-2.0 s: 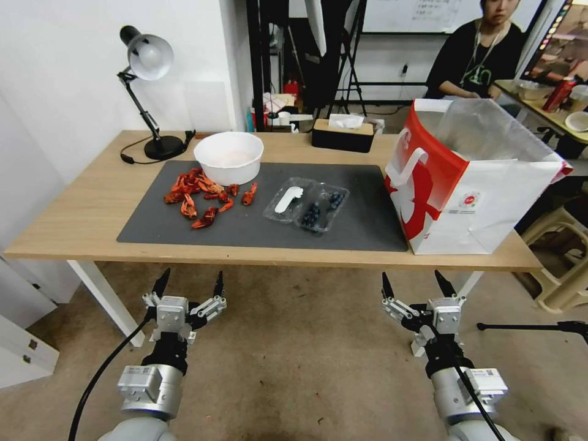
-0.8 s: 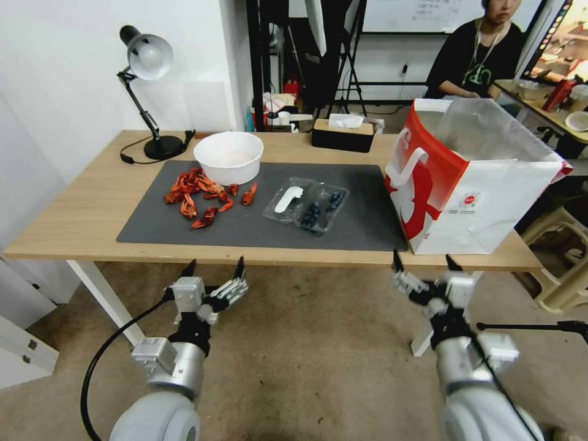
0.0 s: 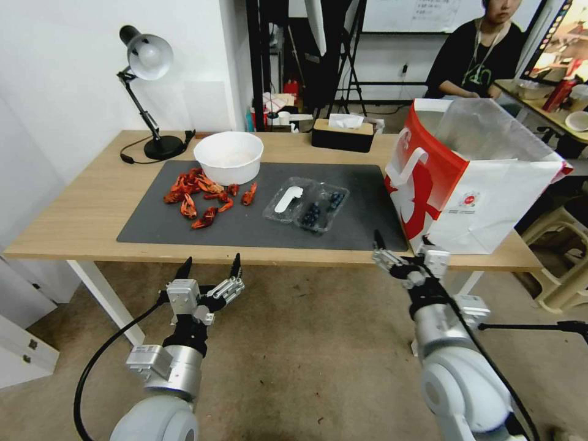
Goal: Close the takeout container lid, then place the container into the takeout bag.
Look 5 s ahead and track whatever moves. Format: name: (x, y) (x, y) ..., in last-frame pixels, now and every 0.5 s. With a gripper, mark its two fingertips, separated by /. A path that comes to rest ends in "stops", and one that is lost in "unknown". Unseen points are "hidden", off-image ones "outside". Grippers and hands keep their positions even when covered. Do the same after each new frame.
robot's left gripper: (193, 259)/(238, 256) (186, 262)/(232, 258) (185, 265)/(230, 260) (184, 265)/(229, 261) (186, 265)/(230, 260) (187, 265)/(232, 261) (187, 266)/(231, 262) (187, 267)/(231, 262) (188, 268)/(232, 265) (207, 256)/(245, 251) (264, 251)/(278, 226)
robot's right gripper: (415, 237)/(372, 232) (377, 219)/(339, 216) (364, 221)/(328, 219) (361, 224)/(324, 222) (371, 224)/(334, 223) (381, 222)/(344, 220) (379, 200)/(340, 197) (404, 223)/(355, 228) (409, 276)/(358, 276) (411, 272)/(362, 272) (420, 273)/(371, 273)

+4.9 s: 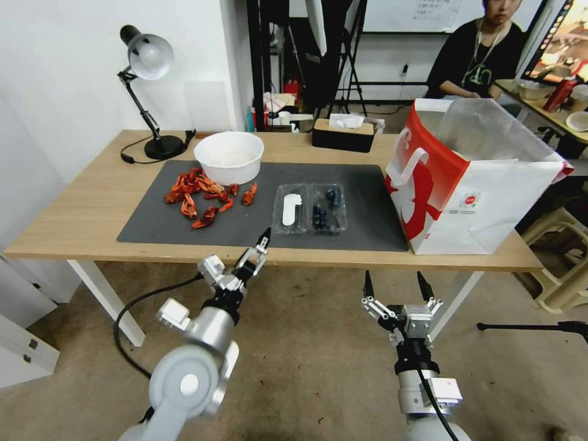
clear clamshell blueberry container: (310, 209) (310, 209) (310, 209) (309, 208) (309, 207) (310, 205) (314, 203) (319, 200) (325, 199) stops
robot's left gripper: (256, 250)/(273, 229) (294, 239)/(301, 207) (303, 240)/(312, 207) (303, 238)/(312, 206) (298, 235)/(306, 203) (292, 220)/(310, 196) (294, 207)/(315, 186) (306, 197)/(323, 172) (319, 202)/(331, 172) (324, 205)/(332, 189) (328, 206)/(329, 206)
robot's right gripper: (417, 273)/(369, 272) (432, 274)/(382, 272) (437, 273)/(387, 270) (438, 271)/(388, 268) (438, 270)/(388, 267) (438, 270)/(388, 267) (438, 271)/(388, 267) (440, 272)/(389, 269) (441, 274)/(390, 269) (437, 271)/(388, 266) (436, 254)/(390, 246)

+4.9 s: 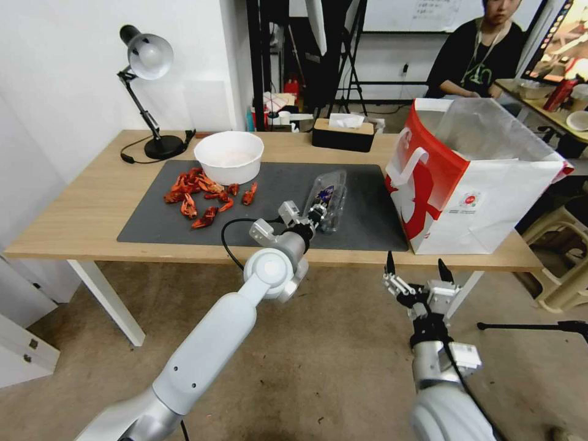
robot's left gripper: (327, 207)/(329, 204) (330, 208)/(330, 208) (329, 211)/(329, 211) (328, 214)/(328, 214) (328, 215)/(328, 215) (329, 214)/(329, 214) (324, 211)/(324, 211) (295, 202)/(310, 199) (250, 206)/(285, 210) (214, 223)/(253, 228) (190, 245)/(230, 250)
robot's right gripper: (437, 258)/(390, 251) (417, 242)/(382, 228) (383, 218)/(355, 200) (362, 210)/(336, 192) (349, 212)/(326, 196) (339, 209)/(328, 202) (334, 207)/(334, 207) (333, 207)/(333, 207) (334, 207)/(334, 207) stops

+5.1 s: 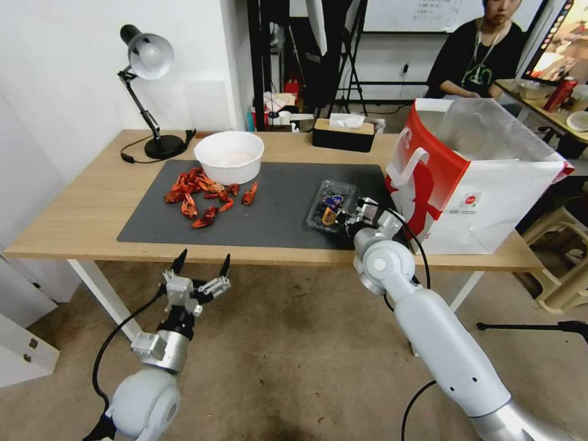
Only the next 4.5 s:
clear clamshell blueberry container: (331, 206) (331, 198) (378, 120) hidden hidden hidden hidden hidden hidden hidden
robot's right gripper: (339, 207)/(339, 207) (340, 194)/(339, 194) (374, 111)/(374, 110) (492, 75)/(491, 74) (504, 124)/(495, 117) (497, 88)/(475, 64) (439, 151)/(390, 160) (447, 231)/(396, 235) (424, 265)/(378, 266) (422, 269)/(376, 269)

